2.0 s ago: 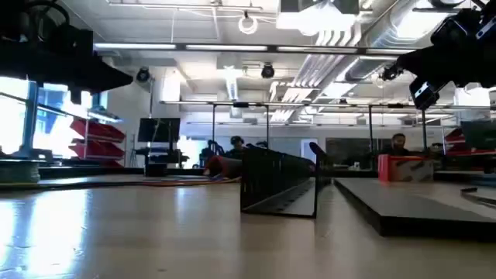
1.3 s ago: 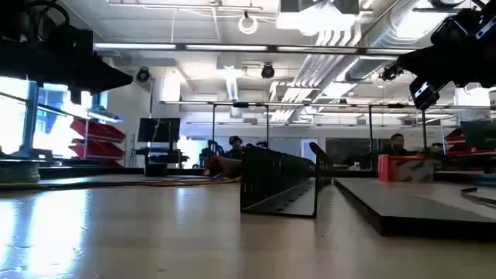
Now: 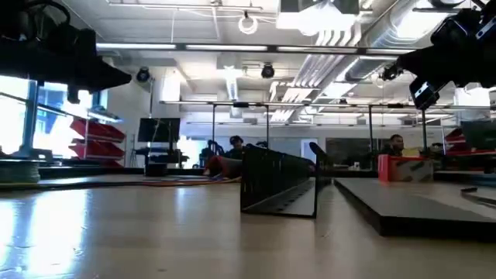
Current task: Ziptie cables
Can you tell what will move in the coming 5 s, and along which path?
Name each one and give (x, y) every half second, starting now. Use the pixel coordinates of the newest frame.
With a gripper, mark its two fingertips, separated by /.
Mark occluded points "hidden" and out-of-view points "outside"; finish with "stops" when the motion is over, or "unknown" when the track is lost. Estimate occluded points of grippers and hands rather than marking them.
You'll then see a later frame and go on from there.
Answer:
multicolored cable bundle: (116, 184) (116, 184) (116, 184) (116, 184) (116, 184) (116, 184) (116, 184) (123, 168) (131, 120) (109, 75) (100, 84)
left gripper: (132, 77)/(130, 79) (152, 63)/(150, 66) (169, 51)/(166, 56) outside outside outside outside outside (149, 43)/(143, 47) outside outside
right gripper: (396, 60)/(398, 64) (393, 43)/(395, 46) (391, 30)/(393, 33) (390, 35)/(392, 39) (389, 41)/(391, 44) stops

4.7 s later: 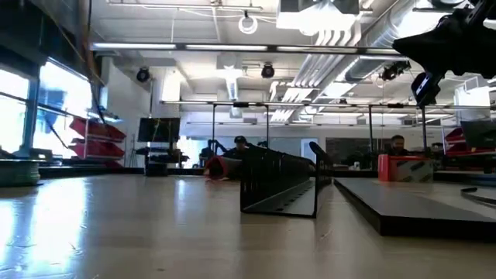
multicolored cable bundle: (85, 62) (113, 106) (135, 148) (143, 180) (142, 191) stops
black slotted cable duct: (284, 180) (284, 180) (284, 180) (284, 180) (284, 180) (284, 175) (286, 126) (259, 129) (270, 165) stops
flat black duct cover: (411, 205) (411, 205) (411, 205) (411, 205) (411, 205) (409, 205) (394, 208) (401, 208) stops
left gripper: outside outside (230, 85)/(223, 89) (235, 73)/(224, 92) (226, 17)/(212, 53) (171, 0)/(167, 8) outside outside outside outside outside
right gripper: (391, 43)/(393, 47) (391, 43)/(392, 46) (388, 48)/(389, 51) (372, 46)/(377, 50) (343, 82)/(360, 83) (312, 151)/(333, 157) (314, 135)/(319, 135) (260, 131)/(265, 131) (249, 154)/(253, 154) (264, 103)/(268, 105) (369, 118)/(413, 103)

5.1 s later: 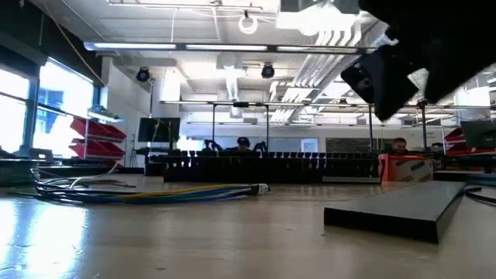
multicolored cable bundle: (142, 191) (142, 191) (142, 191) (142, 191) (140, 191) (138, 191) (130, 189) (128, 189) (128, 189) (128, 189) (166, 186)
flat black duct cover: (401, 208) (401, 208) (366, 197) (356, 192) (354, 191) (352, 191) (312, 184) stops
left gripper: outside (161, 10)/(157, 15) (164, 14)/(159, 19) (164, 12)/(159, 17) (164, 10)/(159, 15) (165, 9)/(160, 15) (164, 8)/(160, 13) (146, 36)/(136, 53) (181, 98)/(165, 114) (231, 167)/(208, 178) (279, 165)/(272, 169)
right gripper: (382, 121)/(431, 104) (370, 181)/(494, 195) (331, 190)/(390, 202) (323, 152)/(348, 155) (315, 154)/(338, 155) (303, 192)/(339, 195) (278, 182)/(292, 186) (248, 120)/(252, 127) outside outside outside

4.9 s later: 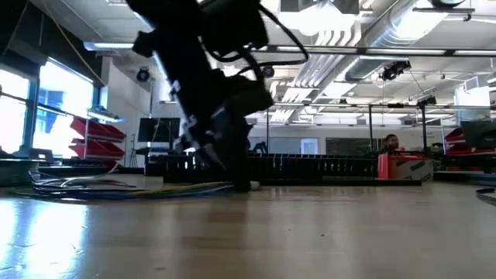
multicolored cable bundle: (139, 189) (271, 172) (281, 188) stops
black zip tie: (487, 197) (487, 197) (487, 197) (487, 197) (470, 152) (405, 63) (335, 78) (360, 98) (343, 123) (344, 127) (354, 120)
left gripper: (248, 188)/(242, 191) (403, 71)/(395, 80) (391, 28)/(367, 55) outside outside outside outside outside (265, 9)/(257, 26) (281, 110)/(275, 118) (285, 181)/(277, 188)
right gripper: outside outside outside outside (401, 89)/(406, 93) outside outside (339, 20)/(342, 24) (320, 65)/(323, 69) (316, 71)/(319, 76) (316, 68)/(320, 74)

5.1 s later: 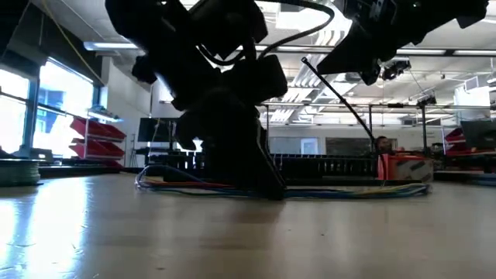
multicolored cable bundle: (281, 188) (278, 189) (279, 179) (278, 175) (281, 170) (281, 170) (281, 170) (280, 170) (274, 171) (254, 174) (253, 176)
black zip tie: (357, 118) (301, 158) (289, 166) (288, 166) (288, 166) (288, 166) (288, 166) (294, 147) (298, 133) hidden hidden
left gripper: (285, 192)/(276, 200) (285, 194)/(278, 197) (289, 172)/(283, 175) (295, 162)/(289, 165) (305, 156)/(300, 159) (309, 153)/(304, 157) (309, 153)/(304, 157) (308, 154)/(302, 157) (304, 155)/(299, 158) (297, 160)/(292, 162) (292, 164)/(287, 167)
right gripper: (316, 67)/(320, 74) (320, 76)/(324, 81) (325, 97)/(328, 103) (333, 119)/(336, 127) (319, 143)/(325, 151) (314, 147)/(320, 152) (313, 149)/(318, 152) (322, 119)/(327, 120) (335, 79)/(340, 80) (360, 34)/(363, 37) (365, 113)/(370, 118)

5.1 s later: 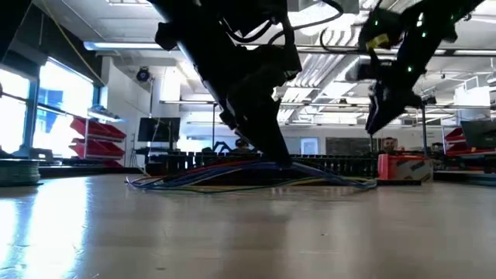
multicolored cable bundle: (253, 176) (254, 176) (258, 175) (262, 174) stops
black zip tie: hidden hidden hidden hidden hidden hidden hidden (333, 103) (354, 63) (392, 96) (434, 159)
left gripper: (291, 164)/(286, 167) (291, 164)/(285, 167) (295, 162)/(290, 165) (301, 157)/(295, 160) stops
right gripper: (367, 129)/(371, 134) (374, 164)/(381, 166) (373, 178)/(380, 180) (371, 172)/(375, 172) (368, 170)/(374, 170) (374, 180)/(382, 180) (370, 151)/(375, 152) (374, 112)/(379, 112) (414, 76)/(419, 76) (457, 74)/(462, 74) outside

